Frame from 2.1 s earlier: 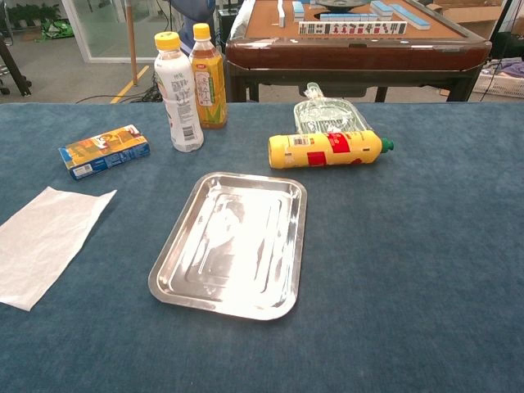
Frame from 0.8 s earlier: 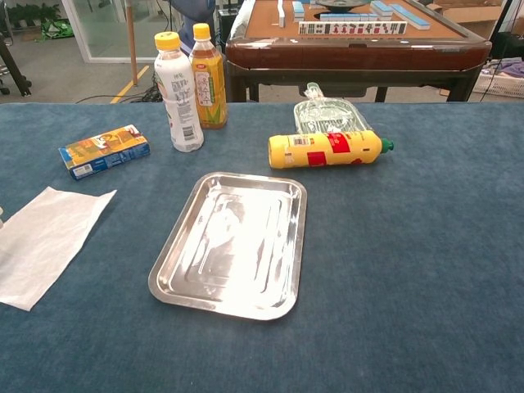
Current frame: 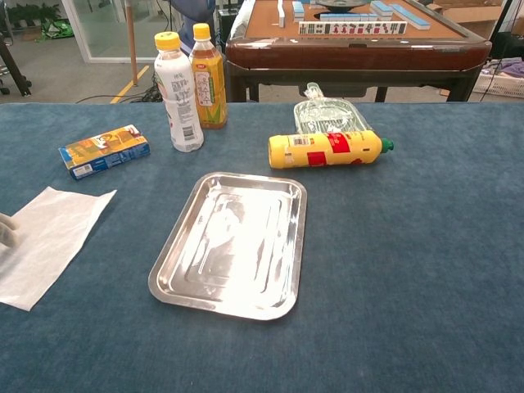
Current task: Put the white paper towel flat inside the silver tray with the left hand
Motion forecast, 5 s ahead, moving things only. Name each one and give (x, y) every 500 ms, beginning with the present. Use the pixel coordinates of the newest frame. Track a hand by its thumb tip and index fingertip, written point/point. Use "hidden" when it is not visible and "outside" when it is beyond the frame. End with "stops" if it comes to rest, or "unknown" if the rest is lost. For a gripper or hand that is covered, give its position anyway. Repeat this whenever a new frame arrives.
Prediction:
white paper towel: (38, 242) (38, 242) (42, 237) (54, 222) (60, 212) (76, 203) (144, 191) (219, 214) (242, 227) (239, 225) (232, 235)
five-fingered robot hand: (0, 287)/(14, 244) (0, 291)/(20, 248) (1, 284)/(26, 247) (6, 262)/(26, 243) (13, 238)/(22, 233) (47, 212)/(52, 204) (132, 182)/(141, 173) (204, 206)/(210, 200) (213, 229)/(219, 222) (196, 231)/(199, 226) (188, 243)/(191, 238)

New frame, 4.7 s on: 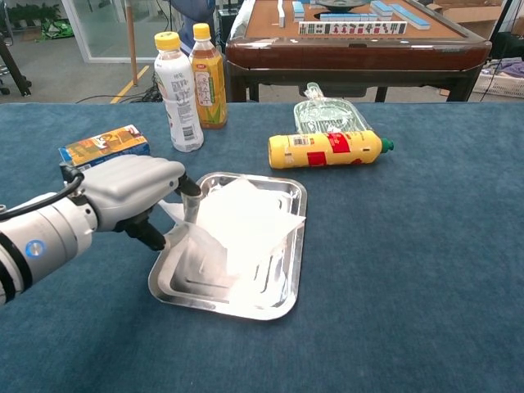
white paper towel: (234, 223) (230, 244) (239, 244) (246, 243) (242, 240) (240, 241) (235, 241) stops
five-fingered robot hand: (187, 228)/(190, 223) (189, 253)/(192, 248) (212, 253)/(216, 248) (232, 251)/(236, 245) (235, 264)/(246, 233) (237, 270)/(256, 210) (221, 280)/(257, 204) (215, 260)/(249, 180) (251, 200)/(225, 210) (275, 188)/(252, 203) (296, 182)/(277, 195)

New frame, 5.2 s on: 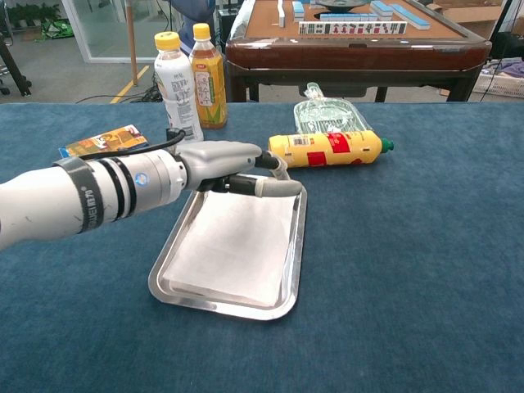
five-fingered robot hand: (301, 188)/(286, 190) (299, 202)/(286, 191) (285, 187)/(273, 198) (285, 201)/(276, 199) (271, 204)/(258, 199) (268, 202)/(253, 198) (269, 206)/(254, 201) (271, 195)/(256, 190) (248, 148)/(237, 147) (165, 95)/(163, 96) (50, 87)/(66, 94)

